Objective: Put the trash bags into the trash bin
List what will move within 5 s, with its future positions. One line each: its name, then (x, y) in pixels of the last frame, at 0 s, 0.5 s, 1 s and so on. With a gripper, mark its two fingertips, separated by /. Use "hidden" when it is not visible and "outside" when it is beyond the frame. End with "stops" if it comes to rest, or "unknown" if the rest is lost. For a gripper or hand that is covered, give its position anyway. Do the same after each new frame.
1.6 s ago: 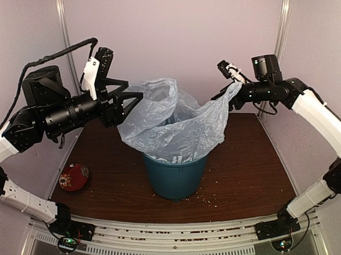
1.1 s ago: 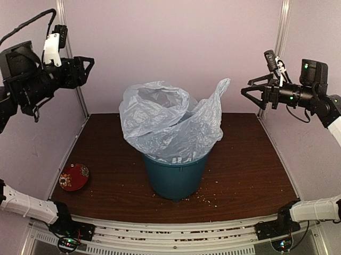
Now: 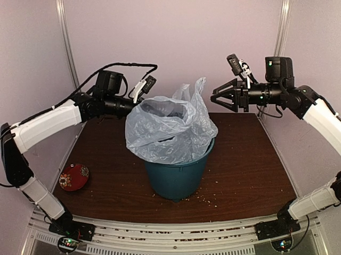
robot's left gripper: (160, 113)/(164, 117) (164, 115)/(168, 119) (122, 68)/(138, 75) (158, 138)/(167, 159) (177, 156)/(186, 180) (180, 154)/(186, 179) (179, 138)/(183, 148) (150, 114)/(150, 114) (135, 118)/(135, 118) (141, 119)/(141, 119) (142, 117)/(142, 117)
robot's right gripper: (211, 99)/(214, 92) (207, 106)/(210, 99) (206, 105)/(210, 96) (208, 106)/(213, 97) (216, 113)/(218, 105) (204, 125)/(206, 112) (188, 116)/(193, 106) (195, 112)/(195, 112) (218, 131)/(218, 129) (200, 122)/(202, 114) (194, 115)/(198, 108)

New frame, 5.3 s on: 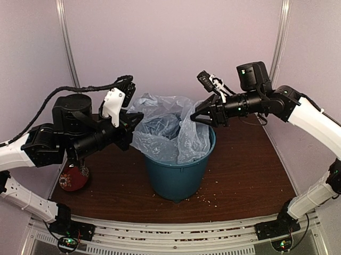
translucent pale blue trash bag: (169, 129) (169, 129) (169, 129) (170, 133) (175, 143) (172, 145) stops
robot's left gripper: (142, 115)/(142, 115) (142, 115)/(142, 115) (142, 114)/(142, 114) (127, 118)/(127, 118) (128, 159)/(128, 159) (128, 161)/(131, 163) (113, 165)/(127, 176) (123, 186)/(136, 207) (129, 148)/(152, 171) (144, 159)/(172, 181) (129, 160)/(153, 177)
robot's right gripper: (191, 118)/(194, 112) (190, 127)/(193, 119) (184, 124)/(184, 124) (223, 137)/(223, 137) (232, 172)/(232, 172) (226, 168)/(226, 166) (240, 182)/(240, 163) (252, 168)/(251, 139) (241, 148)/(239, 126) (231, 157)/(230, 134) (231, 166)/(230, 145)

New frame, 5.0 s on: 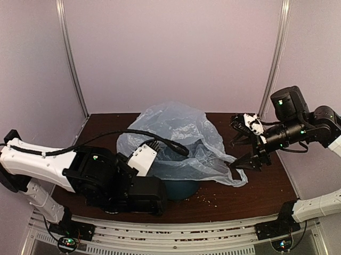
translucent pale blue trash bag: (173, 146) (173, 145) (171, 141) (175, 135) (183, 132) (184, 131) (183, 128) (186, 130) (185, 133) stops
teal plastic trash bin: (177, 160) (177, 160) (177, 160) (178, 159) (186, 156) stops
robot's left gripper: (129, 161)/(152, 177) (134, 163)/(135, 164) (122, 127)/(122, 127) (138, 115)/(138, 115) (154, 115)/(154, 116) (155, 115)/(155, 115) (152, 103)/(152, 103) (152, 115)/(152, 115) (149, 117)/(151, 118) (134, 97)/(144, 104) (180, 112)/(186, 129)
robot's right gripper: (231, 166)/(230, 145) (227, 158)/(227, 157) (223, 143)/(223, 143) (223, 129)/(224, 129) (215, 131)/(215, 131) (214, 140)/(214, 139) (223, 132)/(223, 132) (222, 135)/(222, 135) (227, 143)/(228, 141) (238, 135)/(241, 126) (231, 141)/(235, 134)

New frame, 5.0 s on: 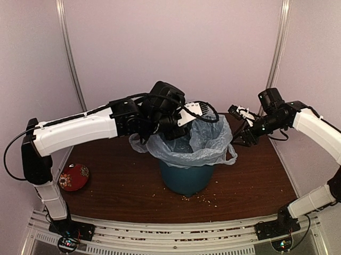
translucent pale blue trash bag: (184, 134) (185, 135) (185, 134) (184, 133) (181, 135) (181, 134) (182, 133) (183, 133) (184, 133) (186, 136) (187, 141)
robot's left gripper: (180, 111)/(186, 128) (186, 98)/(192, 114) (192, 97)/(195, 104) (191, 96)/(191, 97) (176, 103)/(178, 105) (166, 90)/(177, 97) (133, 87)/(147, 93) (130, 111)/(142, 119) (136, 129)/(145, 134) (148, 142)/(149, 142) (151, 153)/(151, 153)
robot's right gripper: (231, 142)/(235, 135) (227, 144)/(229, 139) (226, 145)/(226, 145) (226, 147)/(226, 147) (225, 149)/(225, 149) (225, 149)/(225, 149) (229, 141)/(229, 141) (233, 131)/(237, 128) (223, 140)/(226, 137) (217, 145)/(217, 145) (219, 154)/(219, 154)

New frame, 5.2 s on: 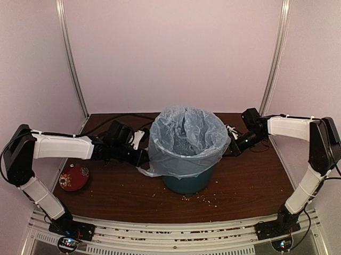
robot's left gripper: (149, 159)/(149, 159) (148, 165)/(148, 165) (148, 169)/(148, 169) (139, 145)/(148, 148) (134, 140)/(144, 143) (136, 122)/(148, 124) (155, 131)/(165, 135) (157, 132)/(167, 135) (151, 132)/(161, 136) (134, 126)/(146, 129) (133, 127)/(143, 129)
robot's right gripper: (220, 155)/(220, 155) (222, 159)/(222, 159) (222, 163)/(222, 163) (227, 147)/(231, 144) (231, 103)/(236, 100) (192, 116)/(192, 116) (184, 140)/(184, 140) (188, 151)/(188, 151) (192, 162)/(192, 162) (192, 170)/(192, 170) (196, 177)/(196, 177)

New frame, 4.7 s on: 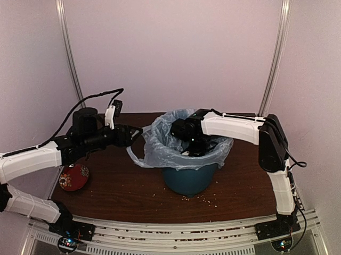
translucent pale blue trash bag: (184, 140) (184, 138) (188, 139) (193, 139) stops
robot's left gripper: (131, 129)/(142, 131) (135, 128)/(143, 129) (146, 150)/(146, 150) (162, 166)/(164, 166) (157, 155)/(162, 156) (149, 150)/(155, 151) (129, 137)/(140, 139) (151, 111)/(163, 113) (160, 119)/(171, 123) stops
robot's right gripper: (195, 174)/(195, 174) (197, 179)/(197, 179) (197, 180)/(197, 180) (196, 182)/(196, 182) (196, 180)/(196, 180) (195, 165)/(195, 165) (196, 172)/(196, 171) (198, 180)/(198, 179) (201, 185)/(201, 185) (202, 187)/(202, 187) (199, 185)/(199, 185)

